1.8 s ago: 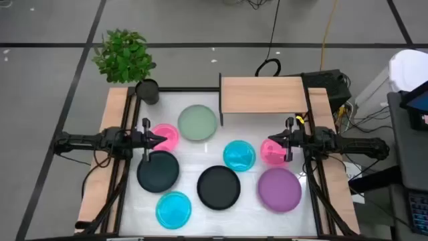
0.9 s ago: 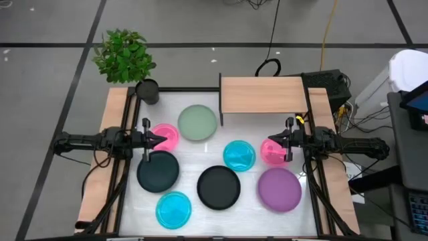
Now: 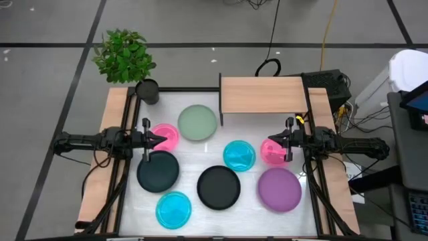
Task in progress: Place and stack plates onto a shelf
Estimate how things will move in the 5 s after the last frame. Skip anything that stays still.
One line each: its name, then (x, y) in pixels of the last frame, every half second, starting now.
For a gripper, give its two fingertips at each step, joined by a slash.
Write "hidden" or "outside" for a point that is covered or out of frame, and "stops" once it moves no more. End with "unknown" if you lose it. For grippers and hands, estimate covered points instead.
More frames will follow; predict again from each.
robot's right gripper: (268, 138)/(268, 138) (268, 138)/(268, 138) (268, 138)/(268, 138) (268, 138)/(268, 138) (270, 134)/(270, 134) (270, 127)/(270, 127) (267, 121)/(267, 121) (270, 120)/(270, 120) (262, 126)/(262, 126) (256, 133)/(256, 133) (252, 148)/(252, 148)

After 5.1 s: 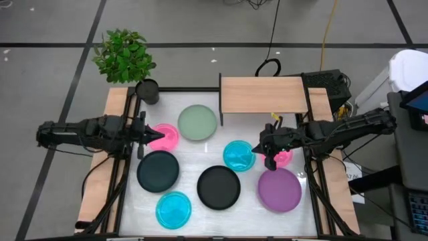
robot's left gripper: (166, 135)/(166, 135) (168, 135)/(168, 135) (175, 149)/(175, 149) (188, 157)/(188, 157) (189, 159)/(189, 159) (190, 159)/(190, 159) stops
robot's right gripper: (251, 151)/(251, 151) (252, 160)/(252, 160) (252, 166)/(252, 166) (258, 186)/(258, 186) (265, 198)/(265, 198) (270, 208)/(270, 208) (275, 214)/(275, 214) (266, 211)/(271, 206) (268, 212)/(273, 206) (269, 208)/(270, 207) (270, 210)/(270, 210)

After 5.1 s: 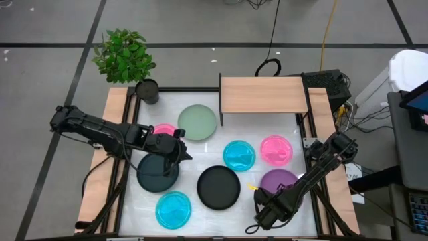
purple plate: (281, 191) (274, 192) (276, 190) (277, 181) (274, 165) (263, 154) (260, 141) (261, 117) (258, 102) (259, 93) (261, 86)
robot's right gripper: (270, 211)/(270, 211) (265, 211)/(265, 211) (268, 209)/(268, 209) (273, 203)/(273, 203) (268, 188)/(268, 188) (261, 177)/(261, 177) (259, 164)/(259, 164) (259, 141)/(259, 141) (259, 125)/(259, 125) (258, 115)/(258, 115) (258, 106)/(258, 106)

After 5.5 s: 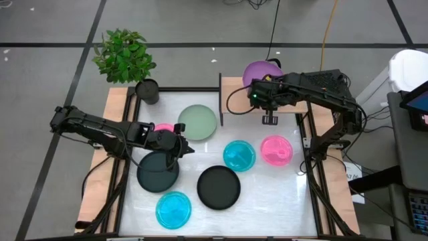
purple plate: (263, 78) (272, 79) (280, 87) (282, 88) stops
robot's right gripper: (265, 102)/(265, 102) (271, 102)/(271, 102) (279, 107)/(279, 107) (279, 107)/(279, 107) (279, 107)/(279, 107) (279, 108)/(280, 105) (278, 111)/(279, 107) (266, 143)/(268, 138) (267, 169)/(269, 165) (271, 175)/(273, 171) (269, 172)/(271, 164)

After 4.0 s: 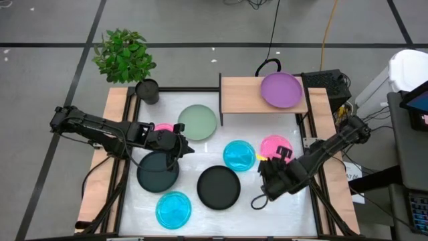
translucent pink plate: (276, 151) (276, 151) (276, 151) (276, 151) (275, 152) (275, 154) (274, 155) (271, 155) (259, 156) (250, 142) (245, 125)
robot's left gripper: (194, 151)/(194, 151) (190, 156)/(190, 156) (189, 157)/(189, 157) (189, 157)/(189, 157) (191, 157)/(191, 157) (191, 157)/(191, 157) (192, 157)/(192, 157) (192, 157)/(192, 157) (192, 157)/(192, 157) (200, 150)/(200, 151) (201, 143)/(201, 143)
robot's right gripper: (267, 169)/(269, 165) (271, 175)/(273, 171) (269, 172)/(271, 164) (268, 172)/(270, 165) (268, 170)/(270, 165) (269, 170)/(270, 167) (269, 169)/(269, 169) (267, 168)/(267, 168) (257, 169)/(257, 169) (249, 157)/(249, 157) (243, 142)/(243, 142)

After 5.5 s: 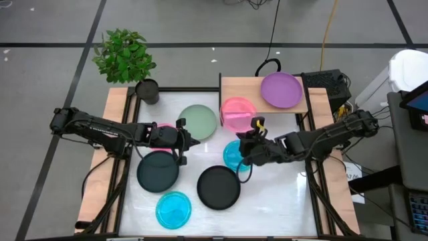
translucent pink plate: (239, 114) (239, 104) (240, 96) (241, 87) stops
robot's left gripper: (200, 143)/(200, 143) (198, 143)/(198, 143) (198, 143)/(198, 143) (198, 143)/(198, 143) (197, 144)/(197, 144) (197, 143)/(197, 144) (198, 142)/(198, 143) (197, 135)/(197, 138) (199, 121)/(200, 126) (192, 126)/(193, 132) (194, 136)/(192, 144)
robot's right gripper: (236, 132)/(236, 132) (236, 120)/(236, 120) (238, 108)/(238, 108) (237, 100)/(237, 100) (237, 98)/(237, 98) (237, 98)/(237, 98) (237, 101)/(237, 99) (235, 107)/(236, 102) (237, 119)/(238, 113) stops

